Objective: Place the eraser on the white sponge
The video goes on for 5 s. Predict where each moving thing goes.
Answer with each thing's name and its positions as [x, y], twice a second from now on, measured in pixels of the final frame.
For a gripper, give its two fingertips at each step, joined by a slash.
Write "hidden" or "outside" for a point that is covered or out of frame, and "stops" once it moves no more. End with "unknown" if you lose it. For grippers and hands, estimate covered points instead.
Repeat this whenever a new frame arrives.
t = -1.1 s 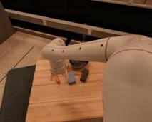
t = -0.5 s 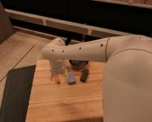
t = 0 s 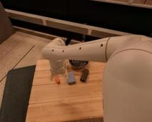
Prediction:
robot's right gripper: [53, 81]/[68, 79] [53, 81]/[68, 79] [53, 80]/[68, 79] [55, 67]/[69, 67] [55, 64]/[69, 64] [68, 63]/[81, 64] [76, 63]/[88, 65] [77, 64]/[90, 66] [79, 68]/[92, 70] [79, 72]/[91, 75] [78, 76]/[90, 78]

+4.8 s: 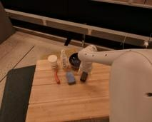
black eraser: [84, 75] [84, 75] [84, 75] [84, 75] [82, 76] [82, 76] [78, 75] [74, 73] [71, 72] [69, 76] [69, 76]
robot's right gripper: [79, 75]/[91, 77] [77, 74]/[89, 76] [77, 74]/[88, 76] [78, 74]/[87, 75] [82, 75]/[83, 75] [82, 73]/[83, 73] [82, 70]/[83, 70] [76, 69]/[77, 69] [70, 72]/[71, 72] [69, 74]/[70, 74] [68, 75]/[73, 74]

